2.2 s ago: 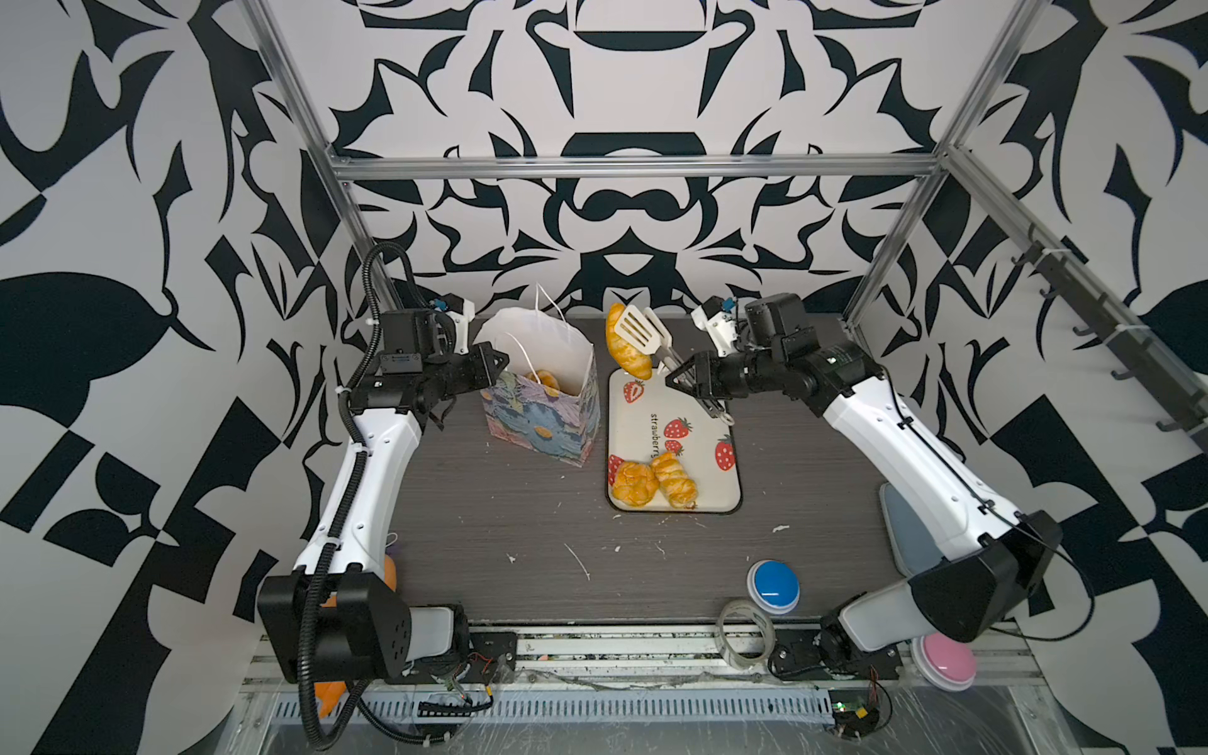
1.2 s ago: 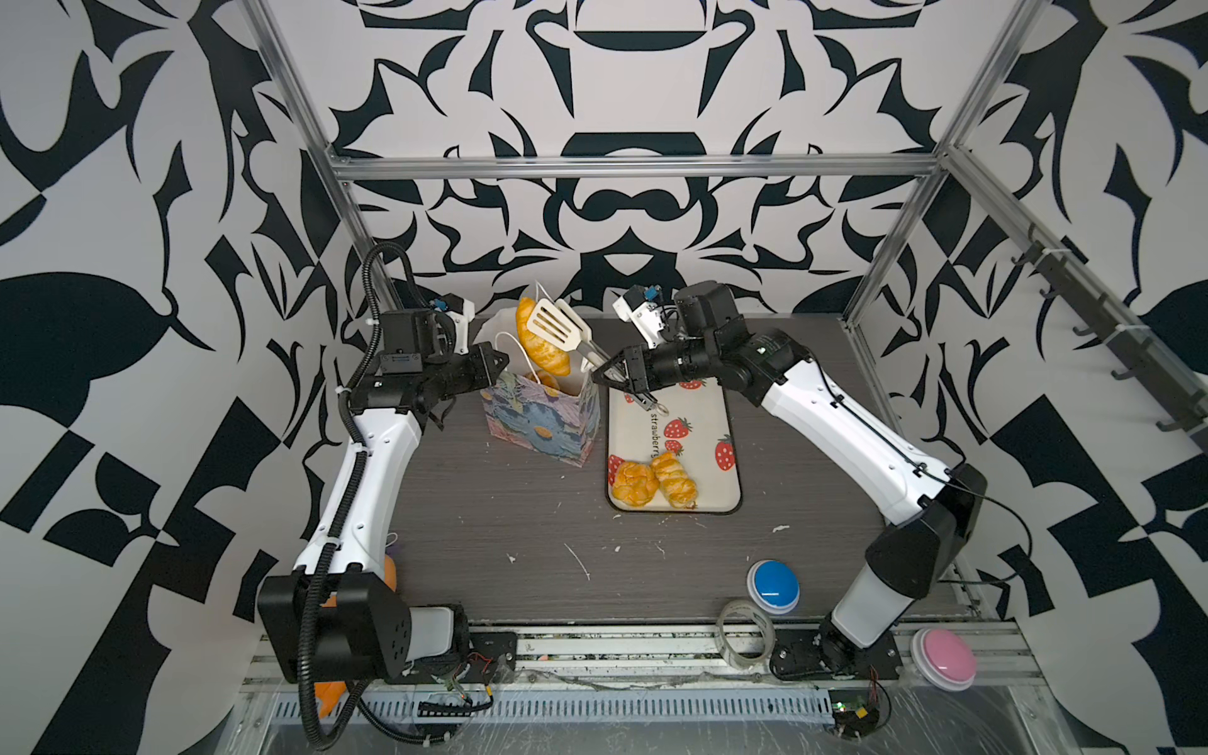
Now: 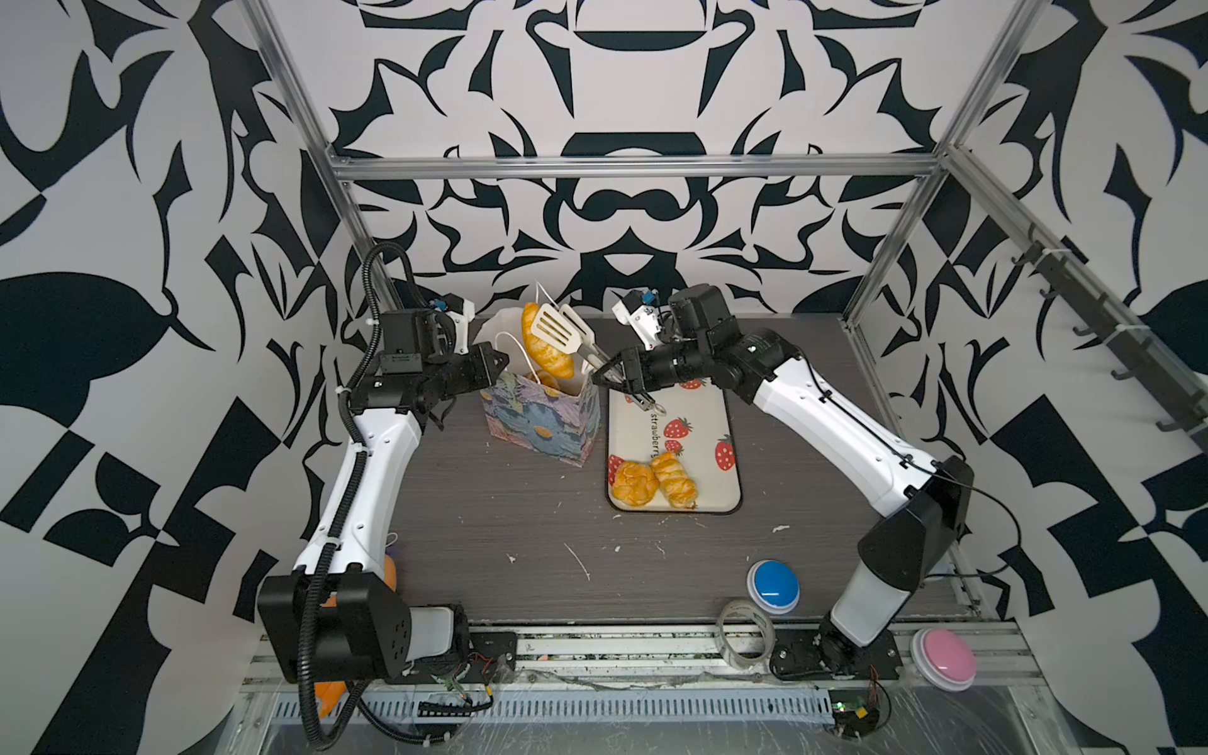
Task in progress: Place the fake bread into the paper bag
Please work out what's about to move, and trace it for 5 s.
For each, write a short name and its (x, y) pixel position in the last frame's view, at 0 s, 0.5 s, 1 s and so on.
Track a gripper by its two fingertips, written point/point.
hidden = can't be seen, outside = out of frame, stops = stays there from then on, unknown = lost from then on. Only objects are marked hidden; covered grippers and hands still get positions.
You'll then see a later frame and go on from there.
long bread loaf: (547, 342) (551, 343) (553, 349) (551, 380) (549, 391) stops
white slotted tongs: (591, 355) (593, 355) (595, 355) (595, 355) (598, 356) (640, 370) (675, 398) (694, 438) (710, 464) (715, 476) (714, 485)
robot's right gripper: (593, 380)/(604, 378) (595, 380)/(607, 379) (595, 379)/(609, 378) (594, 379)/(609, 377) (598, 379)/(612, 377) (642, 375)/(656, 373) (670, 420)/(686, 419) (691, 468)/(709, 467) (707, 487)/(727, 486) (714, 498)/(736, 497) (714, 507)/(736, 505)

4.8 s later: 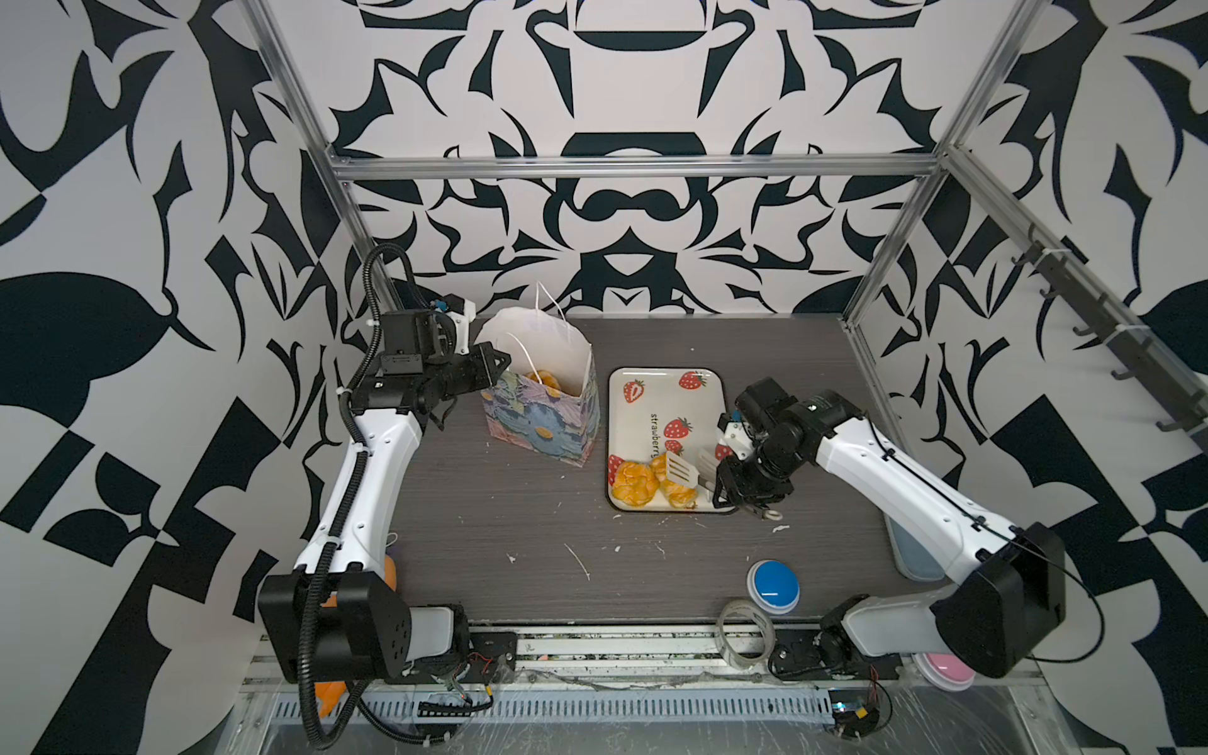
twisted bread: (674, 479) (674, 479) (674, 479) (674, 479) (674, 465) (656, 419) (633, 374) (607, 339) (582, 324) (564, 332) (559, 339)
white slotted tongs: (715, 483) (711, 489) (709, 491) (708, 493) (709, 480) (693, 443) (677, 408) (657, 383) (632, 370) (613, 376) (608, 379)
robot's right gripper: (715, 505)/(737, 503) (711, 512)/(733, 509) (709, 515)/(731, 512) (709, 515)/(729, 512) (712, 506)/(728, 503) (697, 464)/(712, 462) (676, 429)/(690, 426) (660, 400)/(671, 398) (630, 399)/(640, 395) (616, 403)/(627, 399) (612, 406)/(622, 402)

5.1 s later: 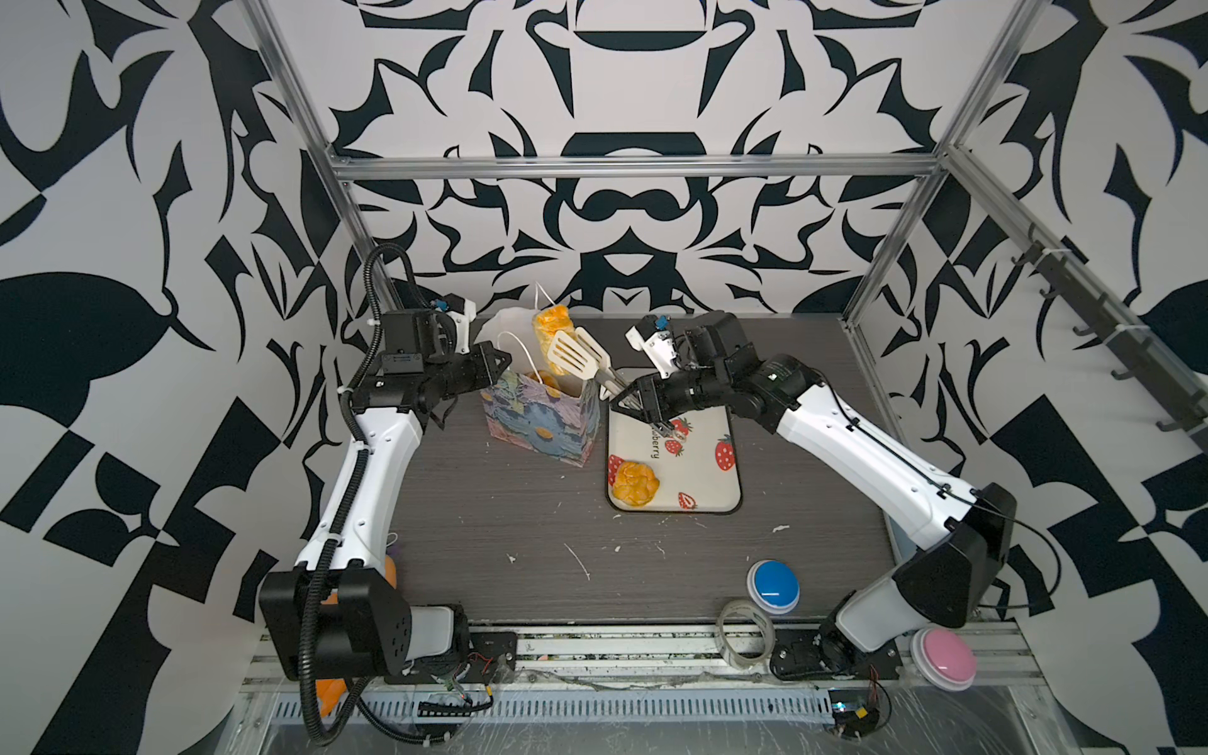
twisted bread: (559, 340) (561, 342) (559, 343) (554, 356) (559, 384) stops
white slotted tongs: (608, 379) (608, 381) (608, 381) (608, 381) (613, 379) (636, 383) (665, 408) (683, 448) (688, 471) stops
robot's right gripper: (612, 406)/(623, 402) (611, 407)/(623, 403) (610, 407)/(624, 403) (609, 405)/(624, 401) (613, 405)/(628, 400) (639, 404)/(656, 397) (665, 433)/(682, 427) (679, 472)/(698, 466) (686, 497)/(705, 492) (681, 503)/(700, 498) (678, 502)/(696, 498)

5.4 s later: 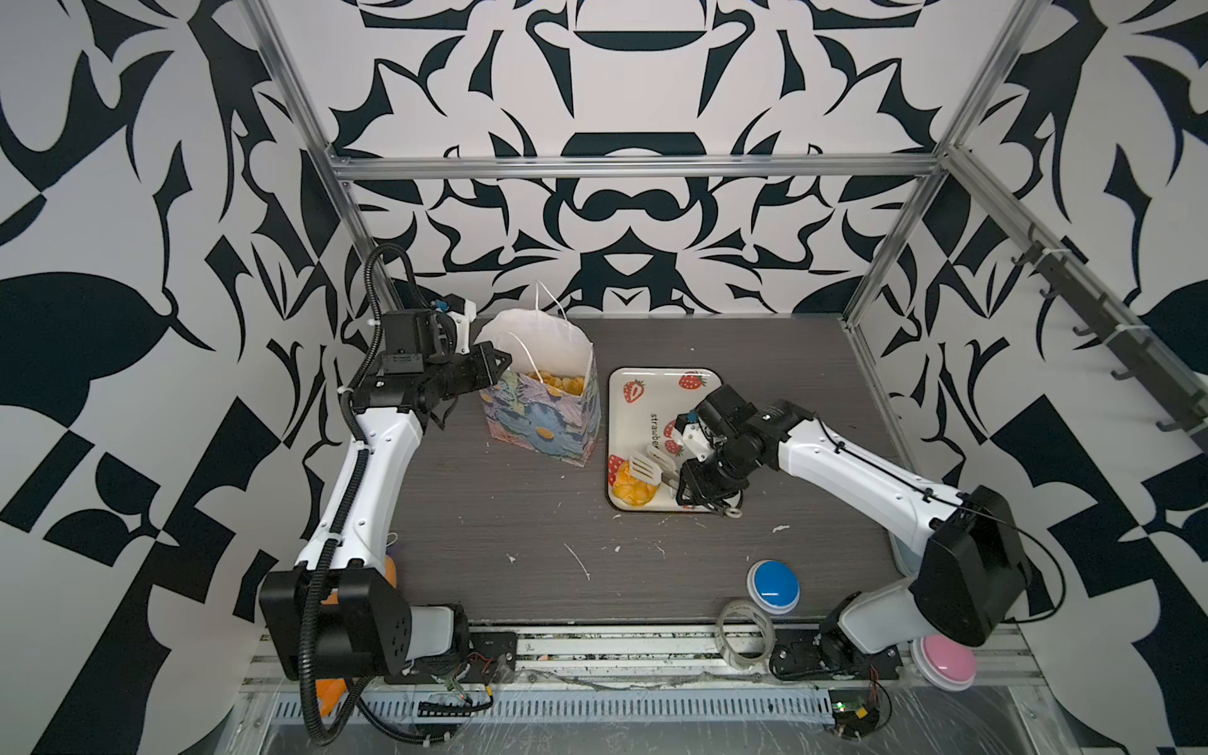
round bread bun: (634, 483) (641, 461) (648, 439) (655, 417) (642, 378) (626, 338) (594, 333) (570, 342) (566, 344) stops
white slotted tongs: (681, 479) (688, 463) (694, 447) (700, 430) (694, 400) (687, 367) (653, 356) (630, 362) (625, 364) stops
robot's right gripper: (679, 501)/(693, 498) (680, 501)/(692, 498) (685, 489)/(696, 487) (697, 449)/(707, 448) (692, 421)/(701, 421) (682, 387)/(689, 387) (655, 382)/(662, 381) (630, 389)/(637, 388) (625, 388)/(632, 388) stops

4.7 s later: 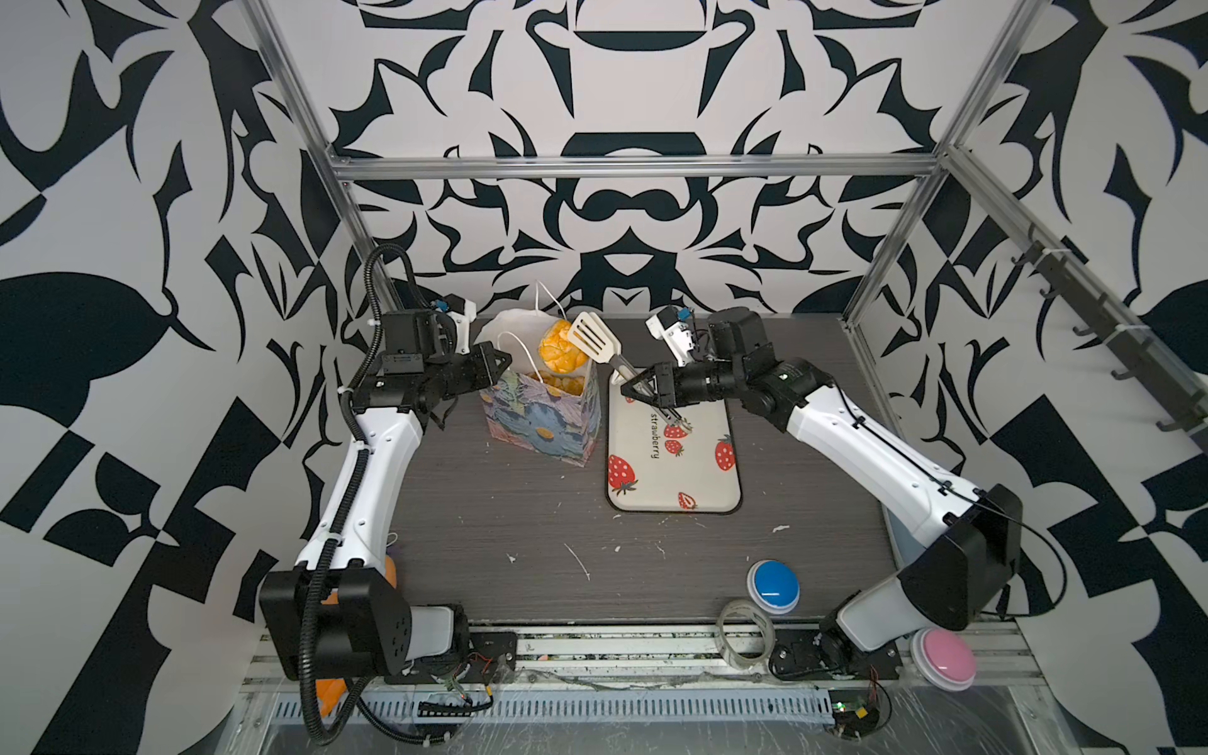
round bread bun: (564, 347) (564, 351) (566, 372) stops
white slotted tongs: (623, 366) (621, 368) (619, 368) (621, 364) (640, 353) (680, 344) (730, 348) (751, 370) (763, 396) (764, 417) (762, 425)
robot's left gripper: (509, 359)/(511, 359) (509, 359)/(511, 359) (509, 359)/(511, 359) (509, 359)/(511, 359) (501, 360)/(516, 356) (487, 358)/(513, 354) (474, 379)/(517, 372) (471, 413)/(516, 402) (462, 435)/(507, 415) (457, 445)/(502, 425) (453, 443)/(501, 431)
robot's right gripper: (622, 390)/(629, 390) (620, 392)/(629, 392) (619, 392)/(629, 392) (621, 389)/(631, 388) (638, 377)/(648, 376) (675, 361)/(684, 361) (721, 362)/(731, 367) (743, 368)/(754, 375) (751, 411)/(763, 418) (752, 432)/(765, 438) (753, 439)/(766, 445)

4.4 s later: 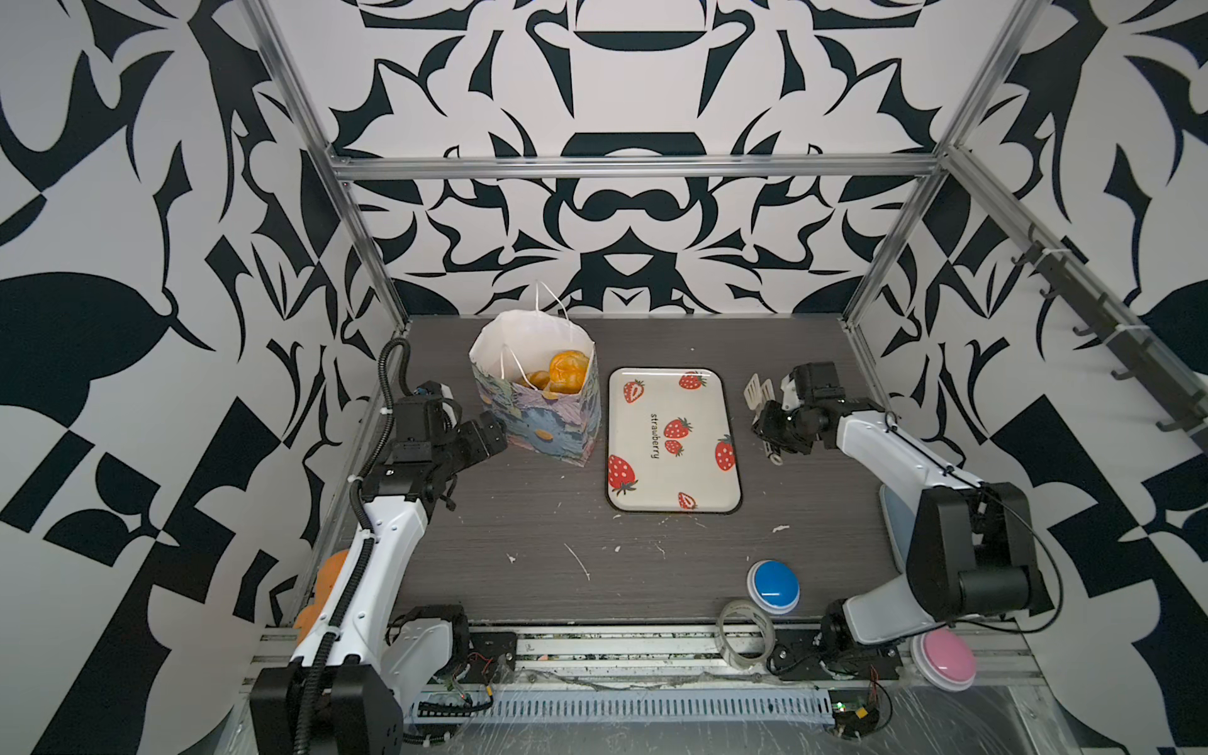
robot's right gripper: (753, 429)/(766, 435) (753, 436)/(766, 442) (751, 447)/(764, 452) (757, 445)/(771, 450) (758, 442)/(774, 448) (754, 440)/(777, 448) (750, 440)/(781, 450) (752, 436)/(787, 447) (755, 414)/(791, 423) (768, 410)/(814, 419) (772, 419)/(819, 421)

